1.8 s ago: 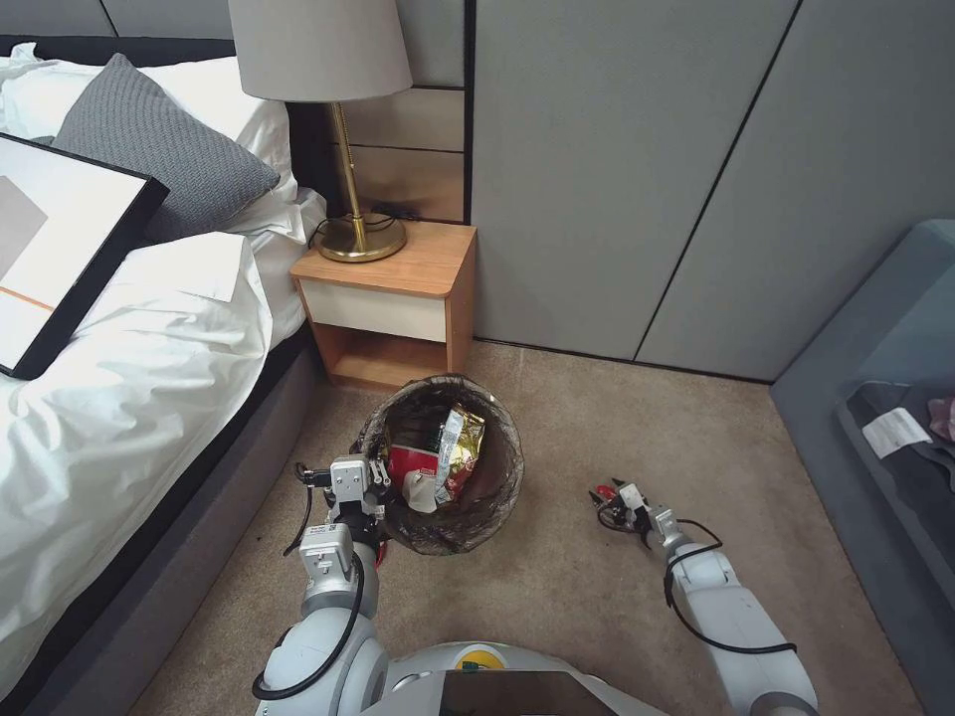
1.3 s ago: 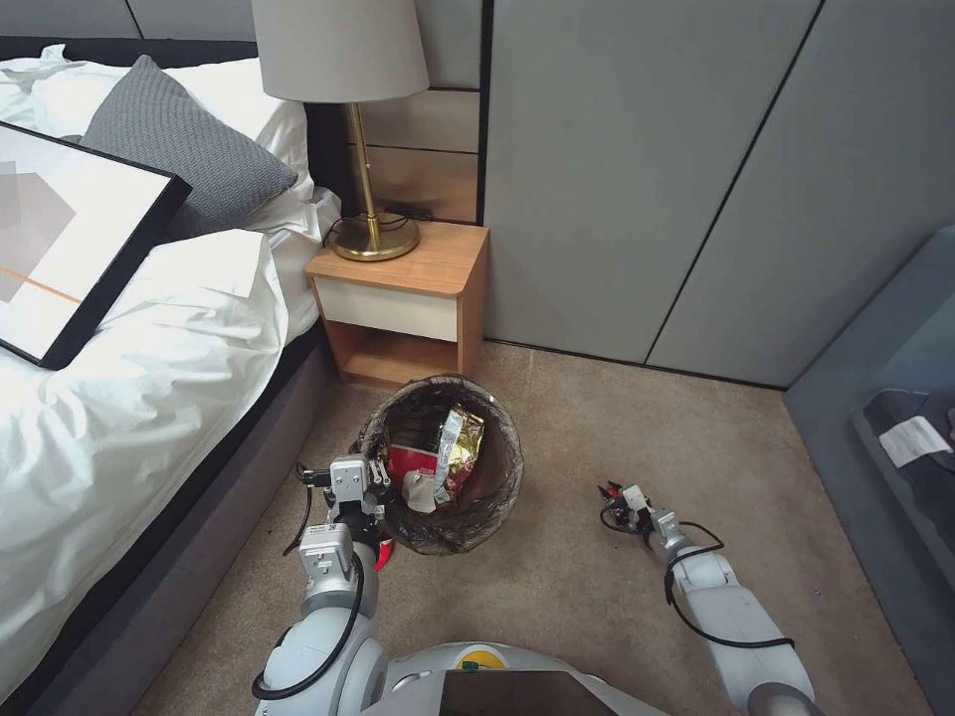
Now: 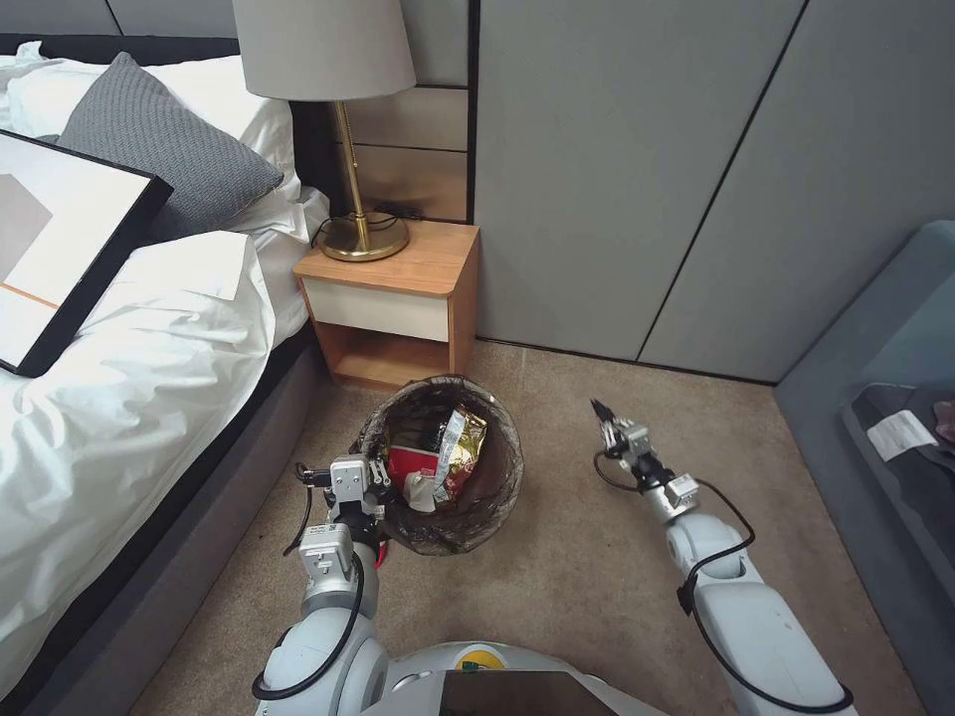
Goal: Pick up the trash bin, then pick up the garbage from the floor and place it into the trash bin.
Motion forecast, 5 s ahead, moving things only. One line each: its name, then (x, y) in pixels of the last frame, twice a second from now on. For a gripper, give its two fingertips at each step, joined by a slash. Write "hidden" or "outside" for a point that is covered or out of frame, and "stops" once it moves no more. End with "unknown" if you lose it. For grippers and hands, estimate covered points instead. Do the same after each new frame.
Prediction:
small red wrapper: hidden (501, 388) (452, 446) (434, 483) (429, 498) stops
crumpled white tissue: hidden hidden hidden hidden hidden hidden hidden hidden (528, 495) (568, 511) (608, 527)
crushed red and white paper cup: (370, 543) (370, 543) (370, 543) (370, 543) (370, 543) (370, 543) (373, 543) (378, 543) (418, 528) (455, 523) (491, 518)
robot's right gripper: (605, 424)/(605, 424) (515, 349)/(515, 349) (432, 419)/(432, 419) (437, 432)/(423, 448) (452, 422)/(413, 469) (587, 388)/(521, 406) (660, 422)/(588, 427) (674, 415)/(600, 419) (679, 402)/(605, 405) (679, 400)/(605, 403) (670, 406)/(600, 411)

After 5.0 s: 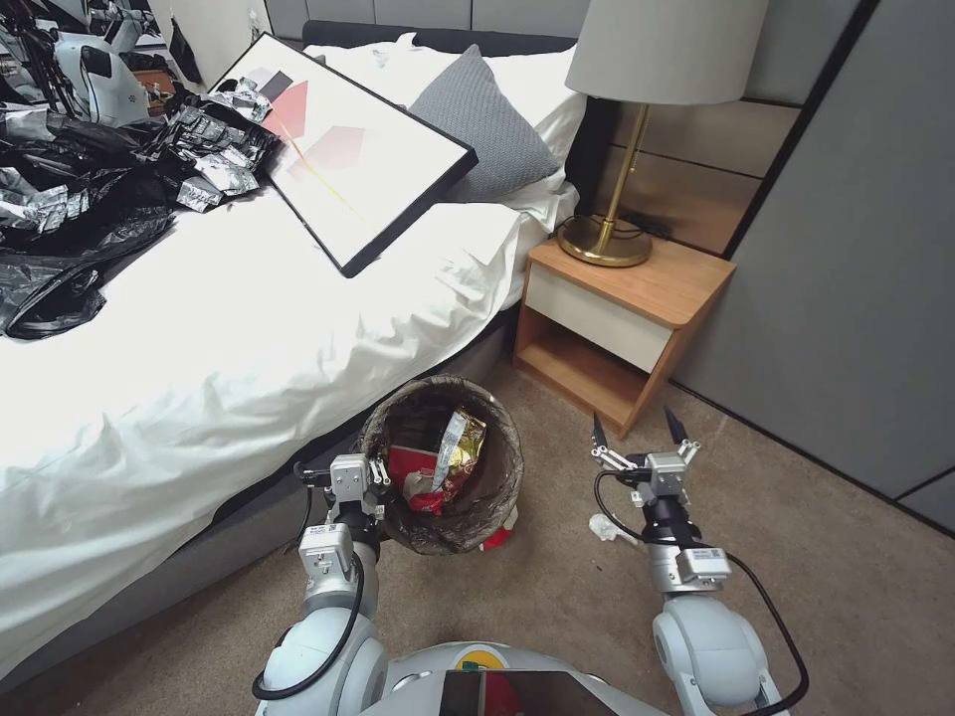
crumpled white tissue: (610, 528) (610, 528) (610, 528) (610, 528) (610, 527) (609, 528) (586, 463) (559, 389) (506, 397) (452, 418) (437, 481)
robot's right gripper: (667, 408)/(599, 413) (641, 471)/(588, 475) (641, 513)/(592, 519) (639, 516)/(592, 521) (627, 524)/(593, 526) (615, 532)/(607, 533) (614, 524)/(614, 524) (560, 378)/(560, 378) (506, 366)/(506, 366) (462, 400)/(460, 402) (456, 416)/(429, 443)

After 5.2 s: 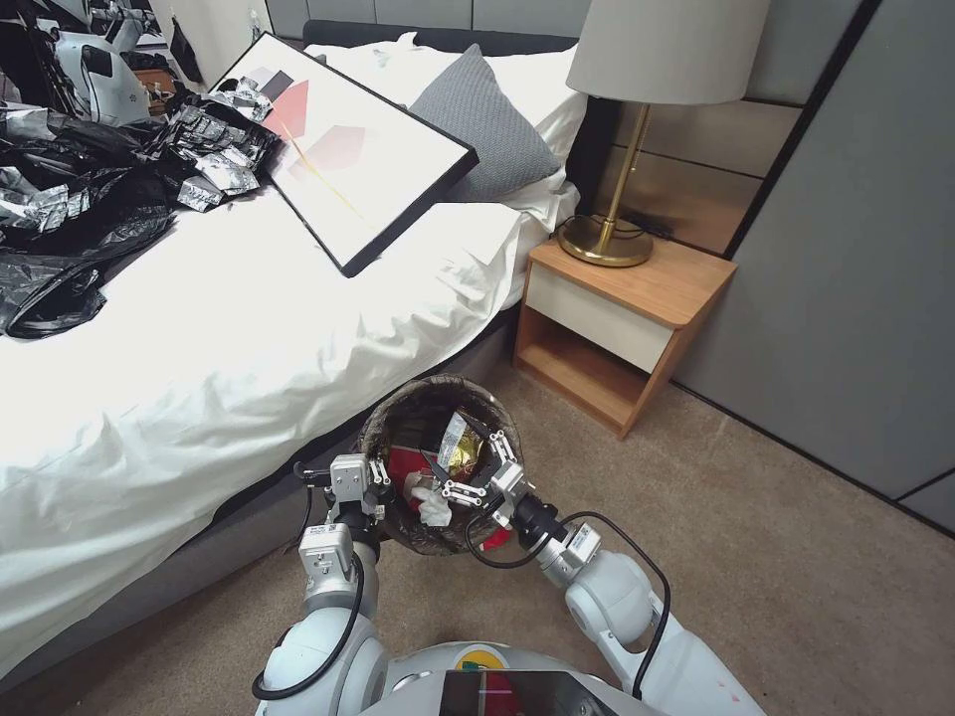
crushed red and white paper cup: (494, 518) (494, 518) (494, 518) (497, 518) (517, 519) (546, 522) (555, 525) (565, 529) (568, 527) (572, 520) (575, 515)
brown paper bag: hidden hidden hidden hidden hidden (230, 698) (242, 690) (254, 682) stops
robot's right gripper: (461, 418)/(424, 455) (469, 419)/(422, 468) (567, 373)/(503, 393) (618, 415)/(552, 421) (636, 422)/(569, 425) (637, 417)/(571, 421) (617, 437)/(560, 440) (581, 493)/(534, 500) (581, 515)/(536, 523) (581, 531)/(553, 536) (570, 522)/(566, 523)

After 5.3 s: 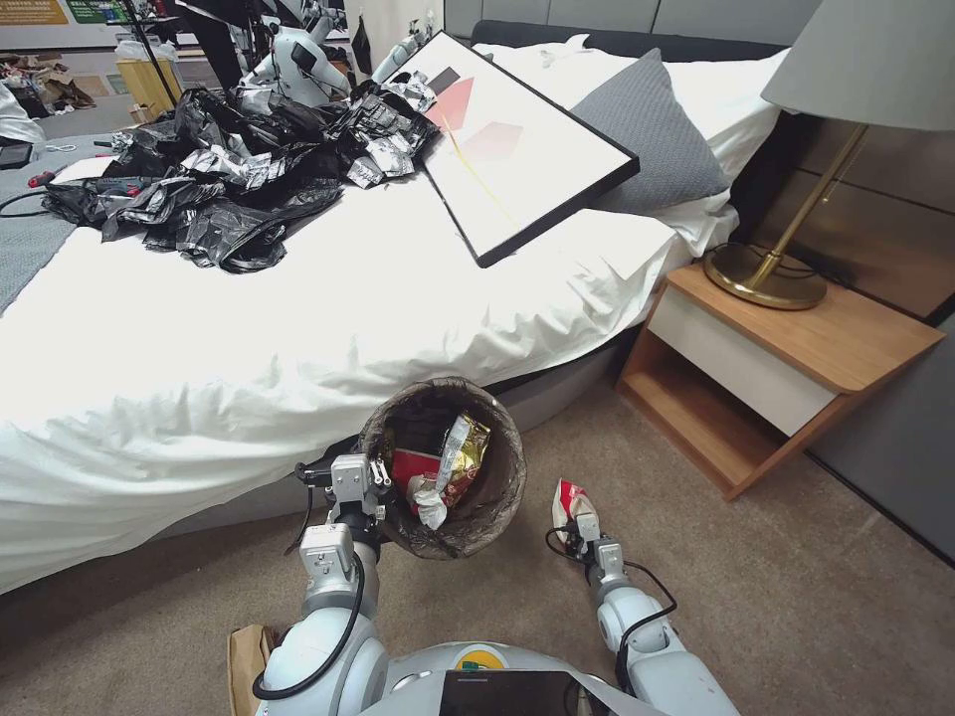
crushed red and white paper cup: (575, 515) (555, 414) (529, 340) (483, 379) (437, 418) (435, 457) (431, 481) (422, 483) (414, 484) stops
brown paper bag: (257, 680) (257, 680) (257, 680) (257, 680) (257, 680) (257, 680) (257, 680) (257, 680) (257, 680) (265, 661) (280, 618)
robot's right gripper: (569, 521)/(569, 521) (566, 443)/(565, 443) (545, 330)/(545, 330) (475, 376)/(474, 376) (450, 419)/(449, 420) (451, 450)/(447, 454) (468, 442)/(437, 473) (503, 388)/(446, 432) (644, 386)/(573, 393) stops

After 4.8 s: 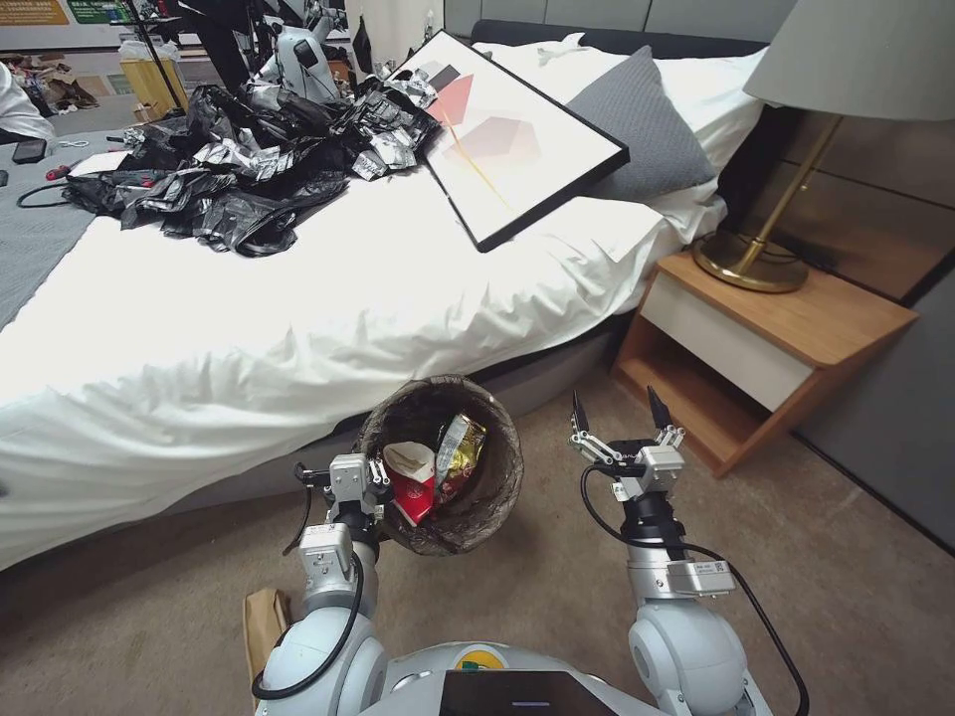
brown paper bag: (272, 646) (295, 567) (295, 566) (313, 555) hidden hidden hidden (570, 518) (594, 527) stops
robot's right gripper: (648, 390)/(578, 394) (649, 388)/(579, 391) (651, 384)/(580, 387) (653, 382)/(582, 385) (652, 381)/(580, 386) (649, 383)/(578, 389) (647, 385)/(576, 392) (644, 387)/(574, 395) (636, 408)/(572, 410) (631, 436)/(572, 436) (634, 483)/(581, 480)

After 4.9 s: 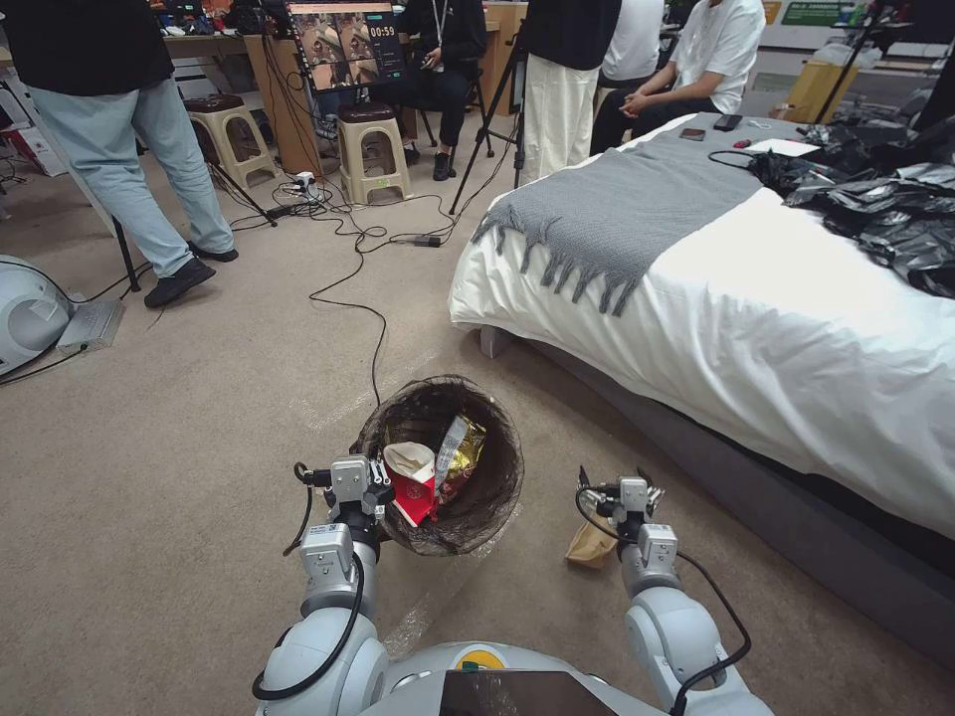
brown paper bag: (597, 528) (597, 528) (599, 528) (600, 527) (594, 483) (580, 375) (532, 375) (475, 402) (451, 428) (449, 452) (448, 452)
robot's right gripper: (637, 469)/(582, 466) (628, 507)/(578, 506) (626, 528)/(595, 526) (616, 528)/(612, 528) (614, 518)/(613, 518) (597, 383)/(597, 383) (529, 346)/(529, 347) (490, 376)/(490, 377) (462, 426)/(462, 426) (468, 435)/(448, 454) (499, 411)/(452, 457)

